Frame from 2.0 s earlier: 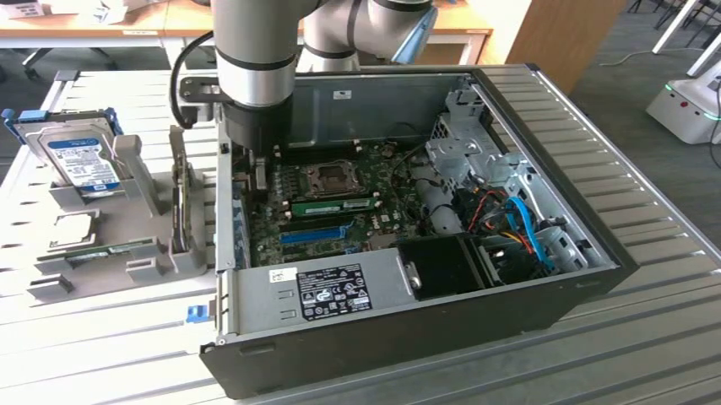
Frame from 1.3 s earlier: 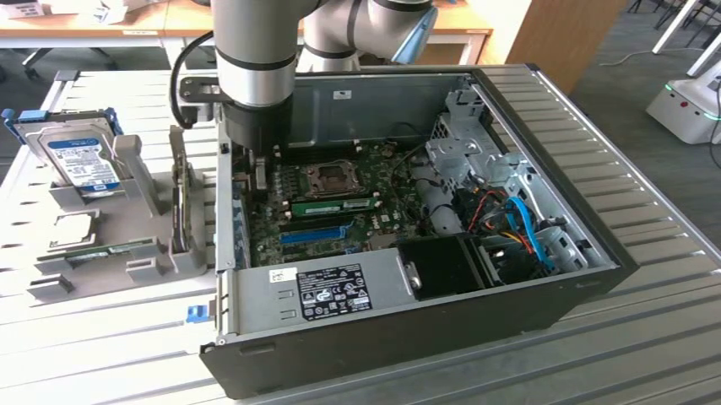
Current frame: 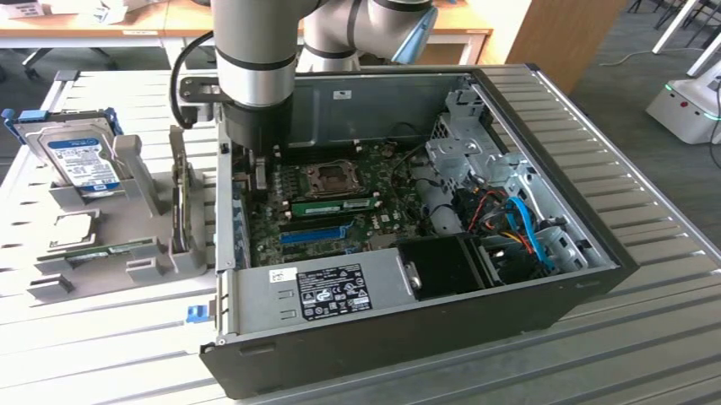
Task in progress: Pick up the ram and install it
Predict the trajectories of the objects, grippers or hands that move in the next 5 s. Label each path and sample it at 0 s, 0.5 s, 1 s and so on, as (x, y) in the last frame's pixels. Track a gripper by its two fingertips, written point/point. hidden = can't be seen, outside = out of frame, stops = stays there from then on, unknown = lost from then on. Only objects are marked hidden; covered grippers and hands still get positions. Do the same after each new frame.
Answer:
black robot gripper: (260, 201)/(260, 196) (265, 200)/(265, 194) (273, 199)/(273, 193) (284, 198)/(284, 192) (295, 197)/(295, 191) (303, 196)/(303, 190) (306, 196)/(306, 190) stops

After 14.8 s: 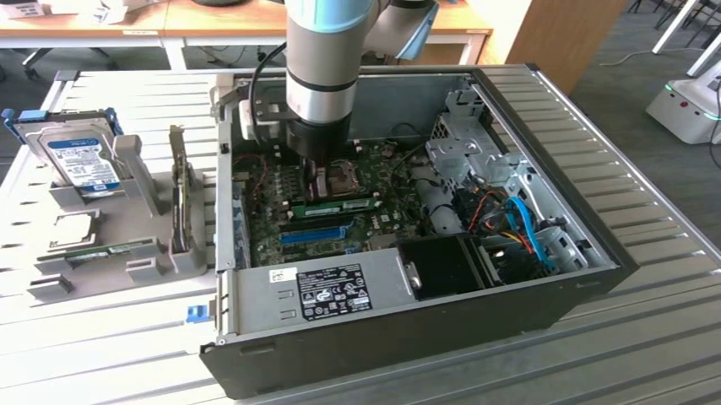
black robot gripper: (317, 206)/(317, 200) (317, 199)/(317, 194) (316, 192)/(315, 187) (314, 185)/(313, 180) (315, 178)/(313, 174) (315, 172)/(314, 167) (315, 165)/(314, 161) (315, 159)/(314, 154) (323, 158)/(322, 153) (331, 157)/(330, 153) (339, 156)/(338, 152)

